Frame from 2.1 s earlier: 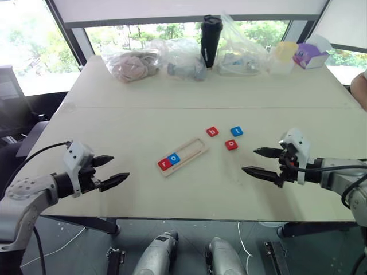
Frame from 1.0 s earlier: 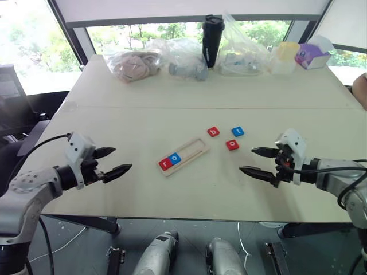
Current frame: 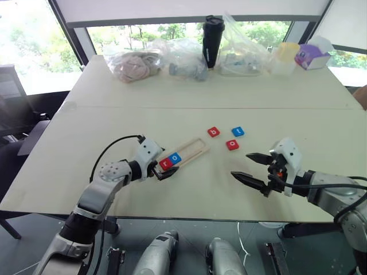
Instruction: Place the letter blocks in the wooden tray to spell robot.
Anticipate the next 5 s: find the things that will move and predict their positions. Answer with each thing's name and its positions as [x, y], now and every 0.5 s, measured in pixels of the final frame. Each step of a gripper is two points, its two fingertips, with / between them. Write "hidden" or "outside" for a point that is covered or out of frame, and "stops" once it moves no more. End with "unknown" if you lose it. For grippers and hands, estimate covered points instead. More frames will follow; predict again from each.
wooden tray: [183, 157] [183, 157] [175, 155] [184, 158] [195, 161] [194, 160] stops
red letter r block: [165, 164] [165, 164] [158, 158] [165, 156] [176, 157] [174, 156] [171, 156] stops
blue letter o block: [174, 159] [174, 159] [168, 155] [176, 156] [186, 158] [185, 157] stops
red letter b block: [213, 132] [213, 132] [213, 132] [213, 132] [213, 132] [210, 131] [207, 131] hidden hidden hidden [247, 164]
left gripper: [165, 150]/[179, 167] [166, 154]/[180, 170] [160, 149]/[170, 167] [171, 148]/[172, 168] [183, 147]/[181, 169] [168, 132]/[171, 153] [154, 121]/[164, 140] [160, 124]/[171, 145] [165, 128]/[179, 149] [170, 132]/[183, 154] [165, 137]/[177, 159]
right gripper: [245, 155]/[231, 172] [247, 154]/[232, 171] [248, 153]/[233, 169] [248, 155]/[231, 170] [247, 155]/[230, 170] [226, 134]/[209, 147] [211, 116]/[196, 126] [225, 122]/[214, 129] [240, 128]/[233, 131] [249, 142]/[239, 144] [252, 141]/[233, 149]

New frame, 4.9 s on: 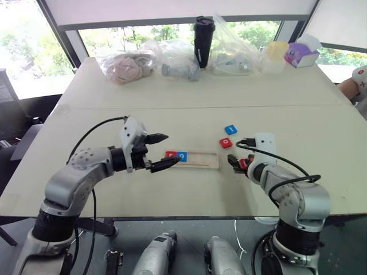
red letter b block: [245, 164] [247, 164] [247, 164] [244, 163] [193, 158] [192, 157] stops
left gripper: [169, 136]/[181, 158] [159, 142]/[170, 166] [152, 148]/[161, 174] [150, 148]/[159, 174] [140, 150]/[150, 173] [140, 147]/[151, 171] [140, 145]/[152, 169] [141, 144]/[153, 166] [142, 143]/[154, 165] [144, 139]/[156, 162] [146, 134]/[159, 156]
right gripper: [248, 151]/[228, 155] [249, 145]/[237, 159] [245, 150]/[242, 172] [243, 157]/[241, 169] [192, 152]/[192, 164] [190, 148]/[189, 164] [188, 144]/[187, 163] [189, 139]/[187, 160] [188, 137]/[185, 158] [196, 135]/[190, 153] [216, 133]/[204, 145]

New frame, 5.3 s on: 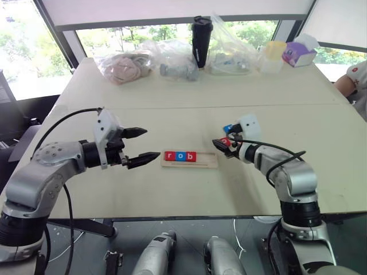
red letter o block: [225, 143] [236, 143] [250, 145] [242, 165] [239, 170] [239, 170] [230, 164] [214, 156] [204, 152] [201, 156] [199, 157]
left gripper: [147, 131]/[161, 153] [150, 132]/[162, 154] [153, 133]/[165, 156] [161, 134]/[171, 156] [163, 139]/[170, 164] [163, 151]/[168, 179] [160, 152]/[165, 180] [154, 147]/[162, 173] [151, 143]/[160, 167] [152, 142]/[162, 166] [153, 141]/[163, 164]
right gripper: [228, 131]/[212, 140] [236, 137]/[225, 144] [251, 142]/[244, 146] [245, 158]/[231, 163] [249, 155]/[236, 169] [246, 155]/[243, 178] [232, 156]/[232, 175] [217, 149]/[215, 164] [206, 146]/[204, 158] [203, 150]/[202, 162] [200, 151]/[200, 163]

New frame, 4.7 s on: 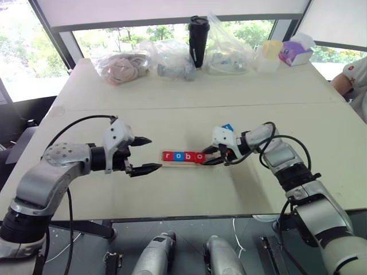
blue letter t block: [227, 129] [227, 129] hidden [227, 129] [227, 129] [239, 124] [230, 157] [224, 165] stops
left gripper: [152, 142]/[162, 165] [153, 140]/[164, 164] [154, 142]/[165, 166] [157, 119]/[172, 141] [158, 120]/[173, 141] [158, 123]/[173, 144] [169, 132]/[180, 155] [169, 132]/[179, 155] [161, 147]/[165, 175] [155, 151]/[160, 178] [155, 150]/[161, 178]
right gripper: [202, 152]/[201, 164] [200, 151]/[198, 162] [199, 135]/[197, 157] [244, 109]/[227, 118] [227, 122]/[218, 130] [236, 117]/[232, 123] [229, 152]/[224, 158] [244, 129]/[225, 136] [235, 155]/[230, 178] [228, 155]/[225, 178] [224, 162]/[222, 172]

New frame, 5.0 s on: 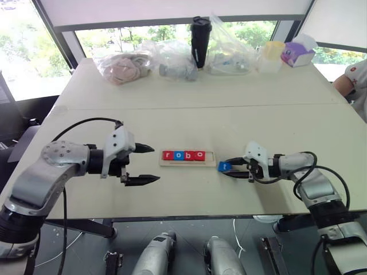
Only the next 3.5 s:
blue letter t block: [225, 167] [212, 151] [210, 155] [208, 156] [207, 155] stops
left gripper: [155, 150]/[161, 178] [155, 149]/[162, 175] [157, 150]/[164, 176] [159, 150]/[167, 176] stops
right gripper: [224, 162]/[222, 172] [212, 146]/[210, 157] [209, 149]/[208, 161] [208, 150]/[207, 162] [205, 147]/[204, 160] [204, 132]/[202, 152] [217, 125]/[208, 143] [213, 132]/[205, 150]

